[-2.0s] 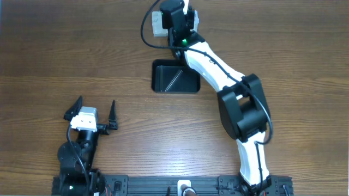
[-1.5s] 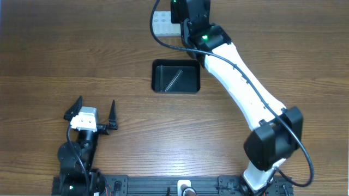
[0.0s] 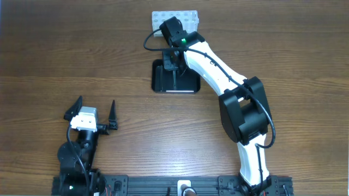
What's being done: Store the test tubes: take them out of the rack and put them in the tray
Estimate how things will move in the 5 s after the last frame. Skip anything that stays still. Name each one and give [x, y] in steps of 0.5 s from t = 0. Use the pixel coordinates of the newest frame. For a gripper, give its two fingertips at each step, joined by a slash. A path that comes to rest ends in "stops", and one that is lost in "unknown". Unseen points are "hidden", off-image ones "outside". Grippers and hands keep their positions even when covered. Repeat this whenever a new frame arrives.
robot's right gripper: [173, 65]/[175, 64] [171, 66]/[178, 66] [170, 43]/[181, 42] [181, 7]/[198, 4] [186, 12]/[201, 10] [191, 13]/[200, 12] [192, 12]/[196, 12] [193, 12]/[195, 12] outside [203, 15]/[205, 15] [184, 54]/[185, 54]

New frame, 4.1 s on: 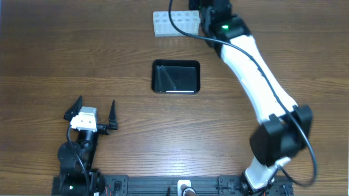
robot's right gripper: outside [200, 28]/[202, 28] [182, 56]/[183, 56] [182, 66]/[183, 66] [181, 66]/[186, 66] [180, 62]/[189, 61] [180, 30]/[201, 26] [235, 35]/[264, 33] [239, 83]/[272, 81] [241, 97]/[271, 97] [238, 100]/[268, 99]

